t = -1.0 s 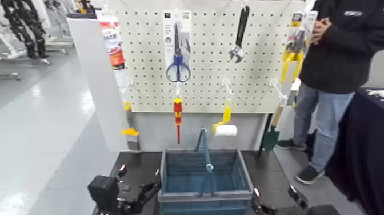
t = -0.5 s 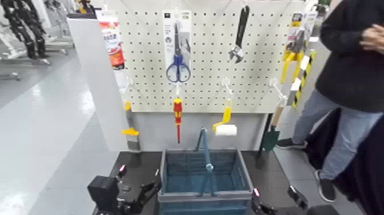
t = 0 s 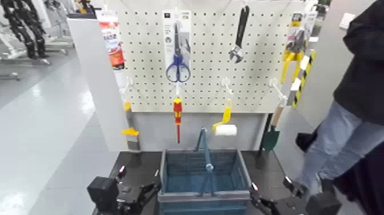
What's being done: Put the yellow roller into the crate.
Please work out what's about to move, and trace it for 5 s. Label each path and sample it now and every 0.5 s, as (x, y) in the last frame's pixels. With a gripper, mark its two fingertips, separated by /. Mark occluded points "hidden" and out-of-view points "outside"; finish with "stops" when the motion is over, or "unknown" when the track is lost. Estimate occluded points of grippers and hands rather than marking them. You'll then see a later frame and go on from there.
robot's left gripper: (126, 170)/(159, 174) (126, 171)/(159, 174) (126, 170)/(159, 174) (126, 170)/(160, 173) (128, 169)/(161, 173) (130, 168)/(163, 172) (132, 167)/(164, 171) (133, 166)/(165, 170) (132, 165)/(165, 170) (131, 166)/(164, 170) (130, 168)/(163, 172)
robot's right gripper: (252, 189)/(285, 182) (249, 172)/(277, 162) (247, 157)/(272, 146) (240, 143)/(263, 130) (234, 132)/(256, 120) (228, 125)/(248, 112) (222, 122)/(240, 110) (224, 116)/(231, 111) (225, 113)/(226, 113) stops

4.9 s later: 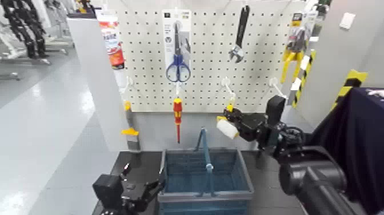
yellow paint roller: (228, 121) (232, 123) (235, 126) (230, 142) (224, 158) (220, 167) (207, 198) stops
robot's right gripper: (226, 112)/(227, 112) (228, 109)/(229, 109) (234, 115)/(234, 114) (234, 135)/(235, 135) (226, 149)/(226, 149) (218, 153)/(220, 152) (214, 155)/(230, 151) (221, 153)/(246, 146) (240, 153)/(271, 147) (260, 166)/(298, 161) (260, 194)/(300, 188)

